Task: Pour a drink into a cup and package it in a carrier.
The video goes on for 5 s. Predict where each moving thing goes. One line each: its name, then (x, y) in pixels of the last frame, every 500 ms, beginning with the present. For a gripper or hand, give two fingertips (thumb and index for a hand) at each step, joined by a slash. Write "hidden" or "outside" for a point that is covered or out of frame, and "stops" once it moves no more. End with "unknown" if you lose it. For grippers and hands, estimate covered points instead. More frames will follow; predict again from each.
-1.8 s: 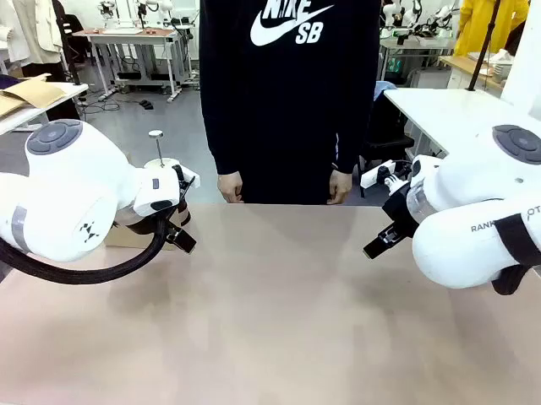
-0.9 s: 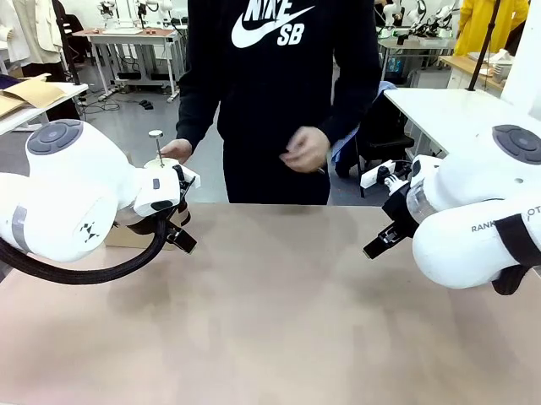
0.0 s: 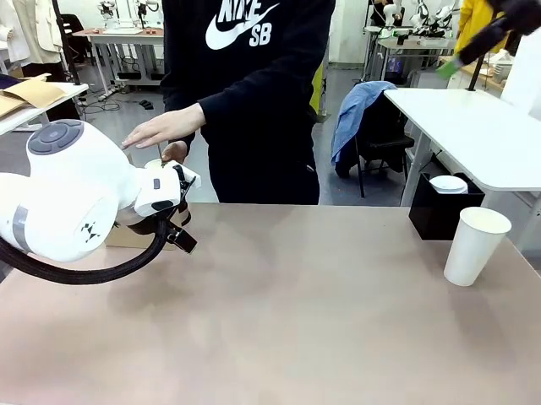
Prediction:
glass French press: (168, 188) (168, 188) (168, 188) (168, 188) (168, 188) (168, 188) (175, 186) (179, 159) (183, 127) (185, 102) (191, 108)
white paper cup: (473, 246) (473, 246) (473, 246) (473, 246) (473, 246) (473, 246) (473, 246) (470, 246) (466, 247) (463, 247) (460, 236)
right gripper: (439, 75)/(445, 64) (532, 121)/(518, 105) (530, 114)/(516, 98) outside (527, 230)/(520, 205) (519, 241)/(507, 215) (504, 252)/(495, 224) (488, 254)/(484, 228) (472, 255)/(472, 231) (459, 255)/(463, 234) (452, 240)/(458, 223)
hand on the right: (137, 147)/(123, 144) (139, 152)/(122, 148) (140, 156)/(126, 153) (142, 163)/(129, 158) (146, 167)/(132, 163) (148, 150)/(133, 166) (155, 159)/(143, 154) (166, 131)/(153, 121) (177, 92)/(163, 83) (185, 63)/(170, 55) (189, 70)/(174, 62)

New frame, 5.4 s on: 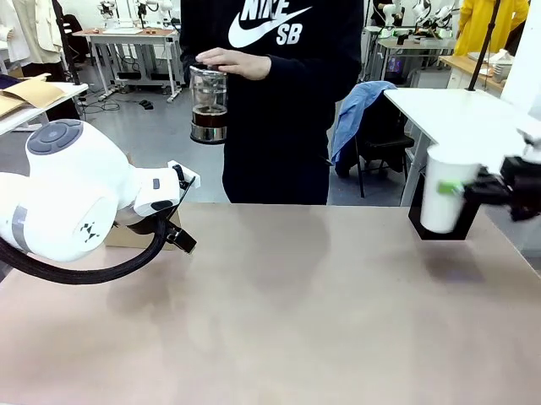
glass French press: (209, 104) (241, 103) (261, 112) (282, 121) (289, 133) (290, 139) (291, 138) (291, 140) (290, 143) (277, 148) (217, 155)
white paper cup: (447, 189) (349, 165) (337, 175) (325, 185) stops
right gripper: (438, 187)/(445, 175) (335, 159)/(348, 153) (322, 170)/(336, 163) (309, 182)/(323, 173) stops
hand on the left: outside (234, 66)/(230, 84) (254, 77)/(250, 94) (274, 87)/(271, 104) (294, 103)/(284, 114) (302, 110)/(292, 118) (306, 107)/(299, 118) (304, 107)/(297, 119) (297, 108)/(288, 123) (277, 110)/(268, 126) (209, 116)/(203, 129)
hand on the right: (211, 66)/(196, 57) (254, 68)/(234, 57) (269, 73)/(264, 69) (283, 78)/(294, 80) (295, 90)/(308, 101) (300, 100)/(320, 116) (304, 102)/(327, 121) (302, 100)/(323, 120) (294, 98)/(313, 116) (276, 99)/(289, 114) (213, 113)/(205, 121)

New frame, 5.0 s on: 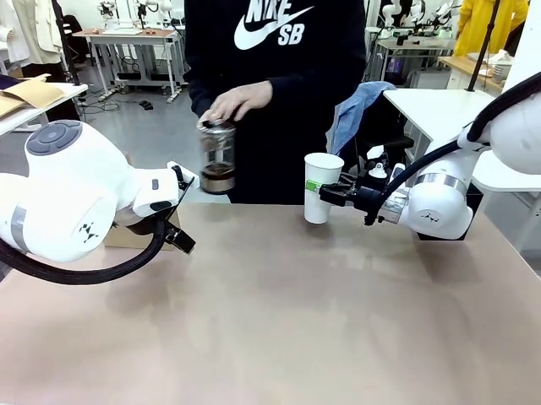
glass French press: (217, 155) (162, 184) (156, 188) stops
hand on the left: (209, 116)/(203, 129) (168, 150)/(169, 161) (168, 162)/(169, 170) (202, 200)/(195, 204) (232, 199)/(228, 203) (261, 198)/(262, 202) (289, 193)/(293, 207) (306, 179)/(313, 225) (307, 179)/(310, 220) stops
hand on the right: (213, 113)/(205, 121) (166, 145)/(157, 150) (162, 152)/(152, 156) outside outside outside (416, 129)/(410, 142) (319, 146)/(319, 158) (311, 149)/(312, 163) (306, 154)/(311, 165) (311, 149)/(326, 163)

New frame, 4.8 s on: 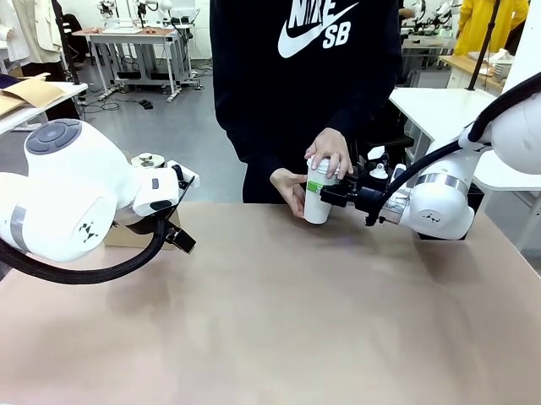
glass French press: (156, 188) (156, 188) (156, 188) (156, 187) (157, 186) (167, 184) (252, 168) (361, 141) (425, 113) (465, 100) (477, 91)
white paper cup: (322, 187) (322, 187) (322, 187) (324, 174) (326, 158) (333, 130) (351, 81) (356, 73) (358, 69) stops
white plastic lid: (326, 162) (325, 161) (325, 161) (328, 146) (331, 128) (339, 95) (357, 34) (361, 23) (364, 19) stops
left gripper: (191, 251)/(176, 236) (191, 251)/(176, 236) (191, 251)/(176, 236) (191, 251)/(176, 236) (191, 251)/(176, 236) (191, 251)/(176, 236) (191, 251)/(176, 236) (191, 251)/(176, 236) (191, 251)/(176, 236) (185, 234)/(165, 219) (144, 162)/(107, 154)
right gripper: (307, 185)/(321, 175) (307, 184)/(321, 175) (307, 184)/(321, 175) (309, 171)/(323, 163) (311, 155)/(325, 148) (317, 127)/(332, 122) (332, 76)/(347, 74) (336, 66)/(351, 65) (339, 62)/(354, 62) stops
hand on the left: (308, 178)/(309, 218) (304, 180)/(308, 214) (230, 194)/(227, 204) (198, 183)/(197, 190) (177, 167)/(180, 175) (169, 151)/(175, 160) (244, 138)/(248, 149) (348, 119)/(346, 135) (417, 94)/(415, 109) outside outside
hand on the right: (306, 156)/(313, 168) (318, 139)/(345, 154) outside outside outside (322, 198)/(326, 203) (335, 181)/(333, 190) (346, 162)/(346, 173) outside outside outside

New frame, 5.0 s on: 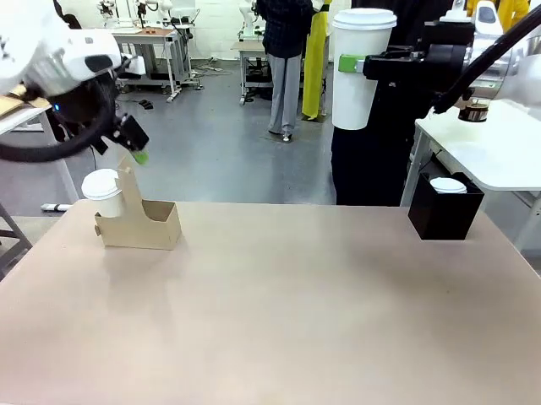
glass French press: (477, 91) (480, 88) (490, 92) (494, 98) stops
brown cardboard cup carrier: (138, 218) (138, 218) (138, 218) (138, 216) (137, 213) (136, 210) (159, 210) (209, 237) (246, 271) (263, 292) (264, 293)
white lidded paper cup: (111, 203) (111, 203) (111, 203) (110, 201) (110, 197) (109, 192) (127, 192) (173, 217) (215, 252) (235, 273) (237, 272)
left gripper: (144, 162)/(107, 154) (145, 162)/(105, 159) (145, 172)/(113, 171) (137, 169)/(119, 167) (132, 166)/(120, 164) (127, 163)/(121, 161) (146, 154)/(140, 153) (195, 172)/(189, 171) (242, 214)/(236, 213) (266, 239)/(260, 239) (269, 240)/(263, 240)
hand on the left: outside outside outside (477, 104)/(470, 112) (467, 110)/(461, 119) (458, 116)/(451, 126) (427, 135)/(421, 143) (407, 151)/(403, 159) (382, 143)/(378, 150) (360, 134)/(357, 140) (332, 120)/(329, 128)

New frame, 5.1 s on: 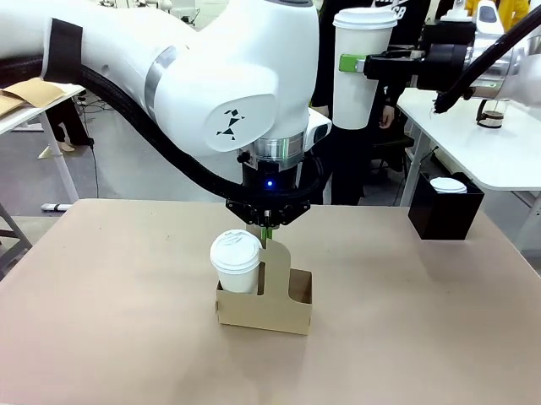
white paper cup: (358, 69) (358, 69) (349, 107) (350, 170) (350, 170) (327, 192) (314, 214) (302, 236) (298, 254) (295, 269) (296, 274)
white plastic lid: (364, 19) (364, 19) (354, 60) (355, 130) (355, 132) (332, 154) (318, 178) (305, 201) (300, 223) (296, 243) (297, 251)
left gripper: (270, 240)/(264, 240) (274, 230)/(260, 230) (257, 199)/(223, 191) (187, 187)/(174, 178) (181, 196)/(173, 186) (157, 235)/(152, 225) (150, 236)/(146, 226) (143, 238)/(139, 227) stops
right gripper: (339, 62)/(354, 62) (339, 62)/(354, 62) (335, 102)/(345, 96) (346, 175)/(346, 157) (345, 175)/(345, 158) (322, 199)/(323, 180) (309, 221)/(310, 201) (297, 243)/(298, 222) (293, 264)/(294, 242) (292, 284)/(292, 260) (298, 294)/(290, 260)
hand on the left: (326, 117)/(323, 125) outside outside (255, 132)/(255, 140) (255, 143)/(255, 151) (240, 154)/(239, 161) (239, 165)/(237, 172) (237, 175)/(235, 182) (233, 188)/(231, 195) (225, 198)/(221, 205) (217, 199)/(213, 206)
hand on the right: (384, 121)/(380, 127) (367, 124)/(363, 130) outside (323, 139)/(321, 147) outside outside outside (330, 182)/(331, 188) (330, 187)/(331, 194) (325, 188)/(325, 195) (328, 192)/(327, 199)

